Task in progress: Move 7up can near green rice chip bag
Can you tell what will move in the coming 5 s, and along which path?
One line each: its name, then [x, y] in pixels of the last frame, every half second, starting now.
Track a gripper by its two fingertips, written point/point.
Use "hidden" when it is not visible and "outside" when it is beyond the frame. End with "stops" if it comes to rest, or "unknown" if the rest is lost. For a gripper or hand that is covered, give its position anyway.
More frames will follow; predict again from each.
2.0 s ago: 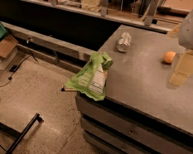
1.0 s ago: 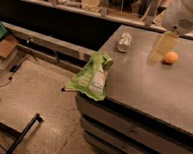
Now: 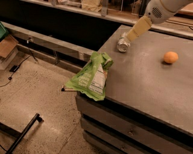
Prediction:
silver 7up can: [124, 42] [124, 42] [124, 42] [124, 42] [124, 42] [124, 42] [122, 41] [128, 40] [139, 39] [147, 38] [146, 39]
robot gripper: [126, 42]/[146, 17] [122, 37]/[149, 22] [117, 34]/[152, 28] [113, 38]/[146, 34] [111, 43]/[142, 42] [112, 46]/[135, 43] [117, 47]/[127, 42] [126, 46]/[132, 39] [139, 47]/[145, 37] [148, 48]/[154, 37] [147, 49]/[152, 37]

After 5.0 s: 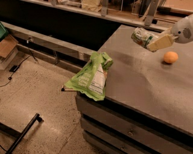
silver 7up can: [146, 39] [154, 48] [164, 60] [169, 68] [170, 75] [166, 76] [158, 77] [146, 79] [137, 81] [135, 82] [132, 83]
robot gripper: [147, 49]/[152, 37] [155, 58]/[161, 45] [166, 71]/[172, 56] [171, 80]/[177, 63] [173, 89]/[178, 68] [169, 90]/[174, 69] [161, 91]/[166, 69] [151, 92]/[153, 70] [143, 93]/[144, 71] [140, 94]/[141, 72] [137, 95]/[138, 74]

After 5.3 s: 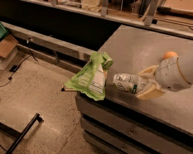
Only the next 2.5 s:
silver 7up can: [131, 84] [130, 86] [131, 89] [132, 92] stops
robot gripper: [135, 96]/[137, 75] [134, 98]/[136, 76] [137, 106]/[139, 69] [143, 112]/[145, 62] [152, 110]/[153, 61] [157, 109]/[159, 61]

